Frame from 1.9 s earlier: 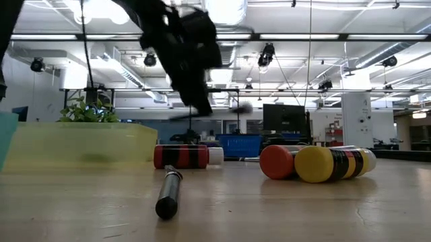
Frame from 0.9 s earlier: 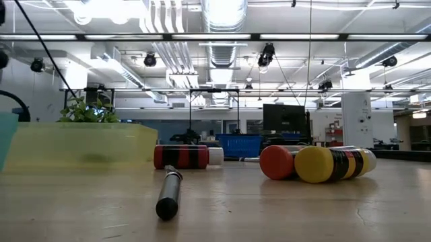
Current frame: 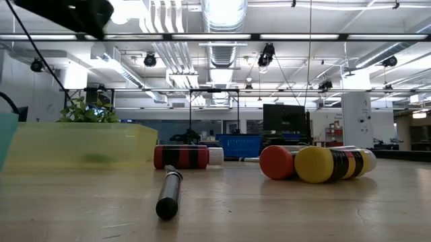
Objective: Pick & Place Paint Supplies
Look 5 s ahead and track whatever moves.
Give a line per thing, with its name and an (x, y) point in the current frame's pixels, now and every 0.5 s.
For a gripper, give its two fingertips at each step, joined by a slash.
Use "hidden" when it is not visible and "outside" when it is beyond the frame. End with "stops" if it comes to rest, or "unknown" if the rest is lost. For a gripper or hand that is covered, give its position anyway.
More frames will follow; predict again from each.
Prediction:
thick black brush with silver ferrule: (169, 192) (169, 192) (169, 192) (169, 192) (169, 192) (169, 190) (171, 191) (173, 191) (177, 192) (214, 192) (191, 159)
robot's left gripper: (106, 40)/(83, 33) (152, 101)/(131, 104) (164, 123)/(140, 130) (174, 139)/(146, 149) (176, 169)/(149, 179) (193, 157)/(169, 167) (199, 161)/(176, 170) (197, 161)/(172, 170) (199, 181)/(173, 190) (179, 193)/(172, 195) (163, 155)/(157, 156)

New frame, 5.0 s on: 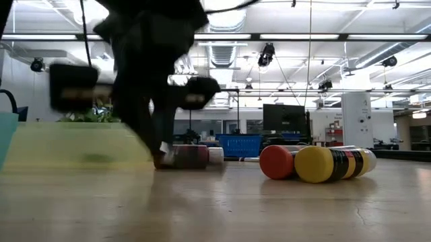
robot's left gripper: (163, 155)/(157, 156) (43, 87)/(34, 84) outside outside outside (139, 30)/(133, 21) (190, 99)/(188, 96) (179, 135)/(176, 133) (167, 156)/(164, 155) (170, 157)/(169, 156) (171, 165)/(170, 165)

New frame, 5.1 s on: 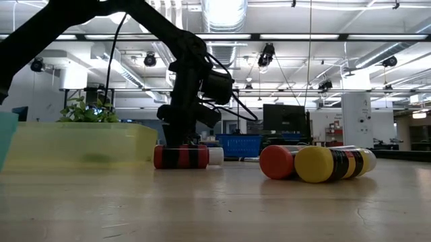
thin black paintbrush: hidden hidden hidden hidden hidden hidden (179, 139) (166, 78) (81, 58) hidden hidden
robot's left gripper: (171, 165)/(170, 165) (171, 155)/(171, 155) (175, 138)/(175, 138) (159, 153)/(158, 152) (159, 159)/(157, 159) (158, 162)/(158, 162) (176, 141)/(176, 141) (157, 82)/(157, 82) outside outside outside

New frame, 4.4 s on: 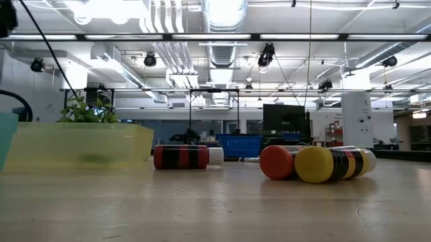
long black paintbrush: (219, 159) (219, 159) (219, 159) (219, 159) (219, 159) (219, 159) (218, 159) (217, 150) (200, 102) (102, 54) hidden
robot's left gripper: outside outside outside (187, 36)/(184, 25) (197, 124)/(193, 121) (195, 151)/(193, 150) (188, 162)/(187, 163) (186, 164)/(185, 164) (192, 106)/(192, 106) (73, 62)/(73, 62) outside

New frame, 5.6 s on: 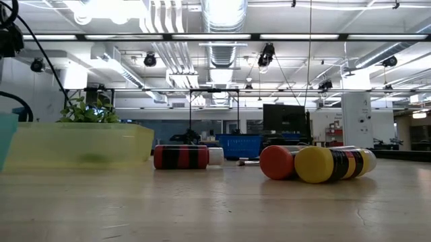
brown-bristled brush with silver ferrule: (261, 162) (261, 162) (261, 162) (261, 162) (261, 162) (261, 162) (261, 162) (261, 162) (250, 147) (225, 109) (177, 65)
robot's left gripper: outside outside (172, 38)/(166, 31) (234, 110)/(230, 109) (244, 145)/(243, 145) (241, 151)/(241, 151) (243, 151)/(243, 151) (245, 167)/(245, 168) (236, 168)/(236, 168) (235, 106)/(235, 106) (149, 70)/(149, 70)

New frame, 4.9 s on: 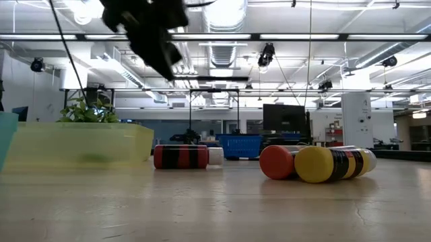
brown-bristled brush with silver ferrule: (205, 79) (64, 13) hidden hidden hidden hidden hidden hidden hidden hidden hidden
robot's left gripper: (171, 78)/(171, 78) (14, 22)/(14, 22) outside outside (101, 52)/(92, 43) (208, 97)/(206, 97) (231, 133)/(230, 133) (231, 146)/(230, 147) (235, 152)/(234, 154) (235, 158)/(235, 160) (235, 154)/(236, 154)

